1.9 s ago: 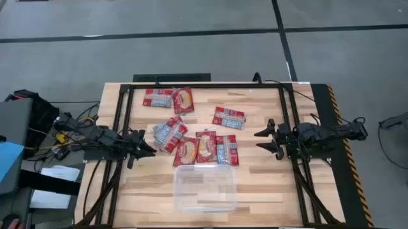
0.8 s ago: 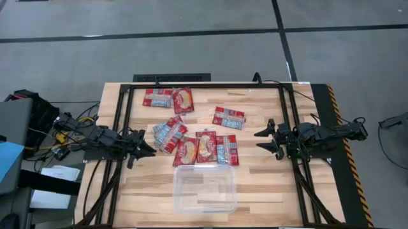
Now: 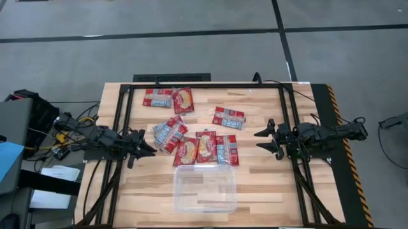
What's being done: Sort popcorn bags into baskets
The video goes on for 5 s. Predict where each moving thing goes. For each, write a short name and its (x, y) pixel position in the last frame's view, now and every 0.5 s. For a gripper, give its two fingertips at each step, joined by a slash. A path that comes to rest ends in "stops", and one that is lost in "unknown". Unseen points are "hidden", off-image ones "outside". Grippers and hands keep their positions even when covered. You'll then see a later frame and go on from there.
red popcorn bag with blue label: (171, 136) (171, 136) (171, 136) (171, 136) (171, 136) (171, 136) (171, 136) (171, 136) (172, 136) (176, 136) (179, 128)
robot's left gripper: (156, 152)/(156, 155) (158, 139)/(158, 141) (152, 122)/(151, 125) (156, 102)/(156, 109) (160, 103)/(165, 107) (166, 116)/(171, 123) (161, 121)/(168, 127) (163, 123)/(169, 129) (163, 130)/(167, 133) (170, 134)/(170, 134) (175, 121)/(175, 121)
robot's right gripper: (257, 144)/(254, 135) (257, 145)/(254, 135) (257, 144)/(254, 135) (275, 129)/(270, 120) (305, 117)/(300, 105) (293, 120)/(288, 109) (278, 115)/(275, 107) (277, 112)/(274, 105) stops

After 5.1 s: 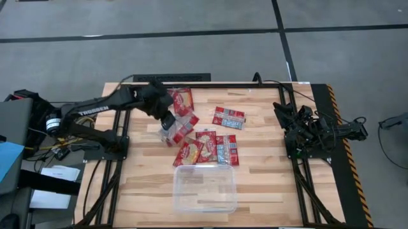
red popcorn bag with blue label: (179, 127) (191, 145) (197, 173) (196, 176) (201, 193) (205, 195) (207, 191) stops
robot's left gripper: (176, 119)/(176, 119) (187, 133)/(187, 133) (197, 165)/(197, 165) (197, 172)/(197, 172) (203, 186)/(203, 186) (206, 189)/(206, 190) (205, 180)/(205, 188) (191, 124)/(193, 133) (180, 119)/(183, 126) (176, 123)/(180, 130) (174, 132)/(175, 134)
robot's right gripper: (276, 109)/(274, 103) (273, 111)/(272, 104) (268, 114)/(266, 109) (265, 116)/(264, 111) (263, 117)/(263, 112) (263, 118)/(262, 113) stops

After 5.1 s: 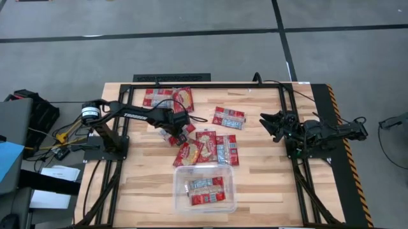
robot's left gripper: (175, 134)/(175, 134) (174, 130)/(174, 130) (181, 126)/(181, 126) (177, 129)/(181, 136) (172, 128)/(179, 137) (171, 135)/(171, 136) (176, 132)/(176, 132) (185, 129)/(185, 129) (173, 127)/(178, 136) (171, 126)/(180, 136) (172, 133)/(177, 140)

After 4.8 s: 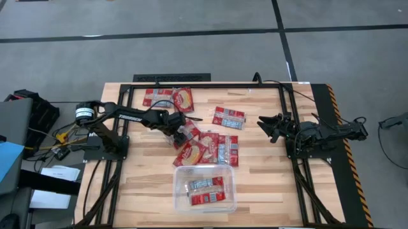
red popcorn bag with blue label: (183, 134) (184, 134) (184, 137) (190, 155) (196, 173) (200, 182) (203, 184) (205, 186) (206, 189) (206, 189) (204, 186)
robot's left gripper: (171, 131)/(178, 140) (174, 136)/(174, 136) (180, 134)/(180, 134) (190, 129)/(190, 129) (194, 159)/(194, 159) (199, 180)/(199, 180) (203, 181)/(203, 181) (205, 184)/(205, 184) (202, 183)/(202, 183) (202, 184)/(203, 187) (199, 182)/(202, 191)

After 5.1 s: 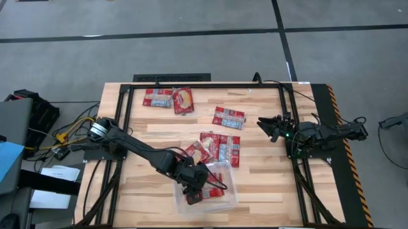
red popcorn bag with popcorn picture: (193, 156) (193, 156) (193, 156) (192, 156) (191, 156) (188, 155) (190, 147) (196, 147) (199, 171) (198, 184) (197, 186)
robot's left gripper: (199, 181)/(201, 190) (182, 152)/(186, 162) (181, 139)/(186, 149) (185, 140)/(191, 149) (184, 148)/(188, 155) (186, 150)/(186, 151) (186, 139)/(186, 139) (192, 137)/(192, 137) (194, 164)/(194, 164) (198, 179)/(198, 179) (199, 175)/(199, 176)

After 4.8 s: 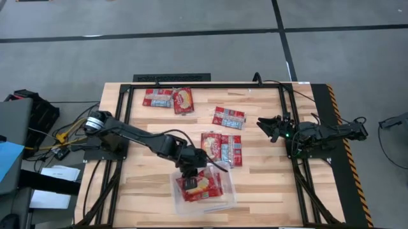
red popcorn bag with blue label: (158, 98) (158, 98) hidden hidden hidden (158, 98) (156, 101) (154, 104) (160, 104) (175, 124) (191, 160)
robot's left gripper: (198, 175)/(198, 175) (200, 170)/(200, 174) (203, 141)/(204, 148) (178, 95)/(181, 106) (158, 94)/(161, 104) (161, 98)/(162, 108) (159, 101)/(160, 104) (157, 106)/(157, 106) (164, 103)/(164, 103) (182, 121)/(182, 121) (199, 167)/(199, 167)
robot's right gripper: (257, 123)/(258, 119) (257, 123)/(258, 119) (257, 123)/(258, 119) (257, 123)/(258, 119) (257, 122)/(259, 118) (262, 113)/(265, 110) stops

